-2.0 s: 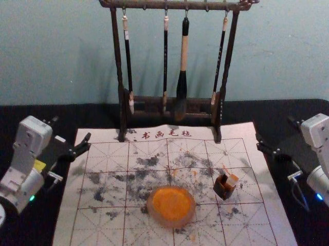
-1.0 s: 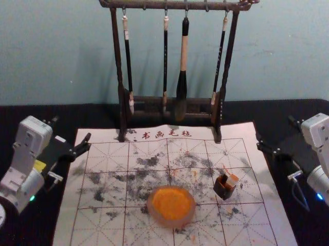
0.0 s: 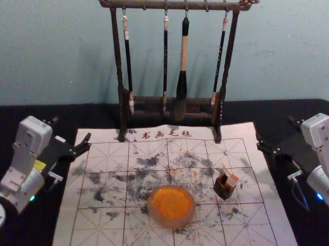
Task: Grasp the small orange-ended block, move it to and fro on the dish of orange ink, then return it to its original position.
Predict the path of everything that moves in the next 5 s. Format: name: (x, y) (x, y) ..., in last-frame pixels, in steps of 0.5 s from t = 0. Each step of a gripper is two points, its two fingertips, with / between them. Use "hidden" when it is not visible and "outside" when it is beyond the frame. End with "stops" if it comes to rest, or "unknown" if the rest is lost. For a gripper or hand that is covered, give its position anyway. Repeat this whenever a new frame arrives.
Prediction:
robot's right gripper: (259, 134)/(289, 117) (261, 131)/(291, 113) (250, 159)/(276, 136) (235, 183)/(256, 156) (228, 188)/(247, 163) (224, 190)/(242, 166) (223, 191)/(241, 167) (224, 189)/(240, 168) (228, 184)/(236, 173) (233, 181)/(235, 178) (233, 181)/(235, 178)

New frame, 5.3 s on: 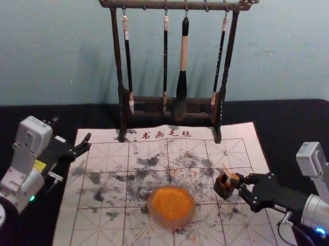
small orange-ended block: (229, 183) (229, 173) (225, 165) (205, 175) (189, 191) (179, 200) (171, 204) (174, 198) (176, 192) (180, 189) (186, 197)
robot's right gripper: (233, 179)/(235, 176) (235, 172)/(237, 169) (231, 157)/(233, 154) (206, 171)/(208, 168) (190, 189)/(192, 186) (181, 199)/(183, 195) (172, 203)/(173, 199) (166, 197)/(167, 194) (170, 188)/(171, 185) (184, 185)/(186, 182) (190, 196)/(191, 192)

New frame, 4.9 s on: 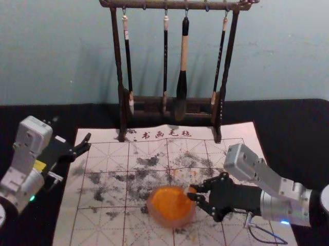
small orange-ended block: (187, 194) (183, 204) (180, 200) (180, 195) (190, 199) (185, 206) (178, 205) (179, 197) (182, 200) (178, 206) (176, 200)
robot's right gripper: (190, 193)/(191, 189) (187, 205)/(188, 201) (180, 202)/(181, 198) (184, 191)/(186, 188) (193, 197)/(194, 193) (188, 208)/(189, 204) (179, 204)/(180, 200) (181, 195)/(182, 191) (188, 200)/(189, 196) (181, 206)/(182, 202) (177, 199)/(178, 195)

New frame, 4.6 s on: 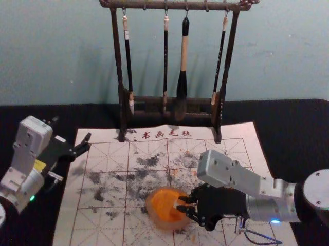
small orange-ended block: (176, 206) (175, 197) (194, 184) (212, 171) (229, 166) (234, 170) (232, 176) (229, 180) (228, 183) stops
robot's right gripper: (179, 205)/(180, 201) (178, 196)/(179, 192) (185, 193)/(186, 189) (208, 171)/(210, 168) (235, 162)/(237, 159) (238, 166)/(240, 163) (234, 175)/(236, 171) (232, 178)/(233, 175) (230, 182)/(231, 179) (229, 182)/(231, 179) (226, 185)/(232, 175)

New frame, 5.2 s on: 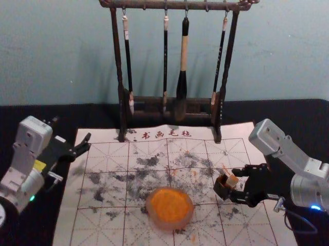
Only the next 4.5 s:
robot's right gripper: (224, 188)/(233, 172) (221, 194)/(237, 166) (228, 146)/(253, 124) (269, 144)/(302, 127) (276, 152)/(309, 137) stops

